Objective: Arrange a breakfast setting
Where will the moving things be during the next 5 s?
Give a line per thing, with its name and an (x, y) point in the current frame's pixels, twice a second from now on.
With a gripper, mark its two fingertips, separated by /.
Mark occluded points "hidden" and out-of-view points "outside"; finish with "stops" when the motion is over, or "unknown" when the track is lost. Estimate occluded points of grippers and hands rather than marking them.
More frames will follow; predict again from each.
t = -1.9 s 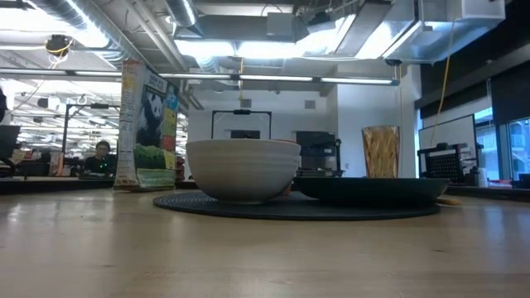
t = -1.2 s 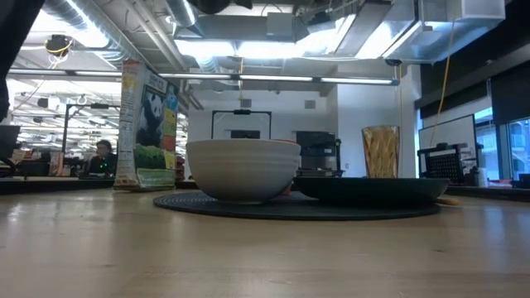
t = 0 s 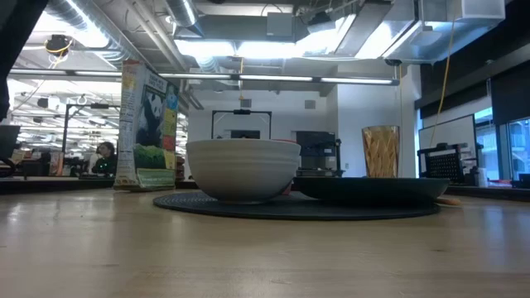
dark red apple: hidden hidden hidden hidden hidden hidden hidden hidden hidden (364, 92) (377, 128)
robot's left gripper: outside outside outside outside outside outside outside outside (344, 22)/(344, 22) (335, 87)/(335, 87) (340, 133)/(340, 133)

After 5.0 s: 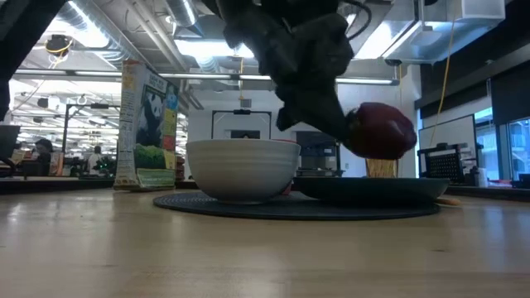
dark red apple: (378, 131) (393, 167) stops
robot's left gripper: (341, 136)/(342, 136) (356, 154)/(359, 151) (328, 105)/(336, 92) (278, 105)/(284, 101) (281, 104)/(288, 98) (272, 12)/(274, 8) outside outside (134, 37)/(134, 37) (137, 68)/(137, 68) (136, 69)/(136, 69)
robot's right gripper: outside outside (388, 17)/(407, 51) (389, 43)/(413, 72) (420, 119)/(457, 134) (362, 24)/(369, 46) outside outside outside outside (426, 44)/(426, 44)

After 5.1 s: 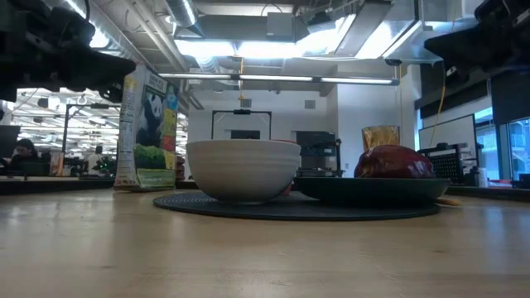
robot's left gripper: (135, 67)/(135, 67) (134, 74)/(134, 74) (134, 86)/(134, 86) stops
robot's right gripper: (427, 45)/(427, 45) (420, 67)/(420, 67) (426, 72)/(426, 72) stops

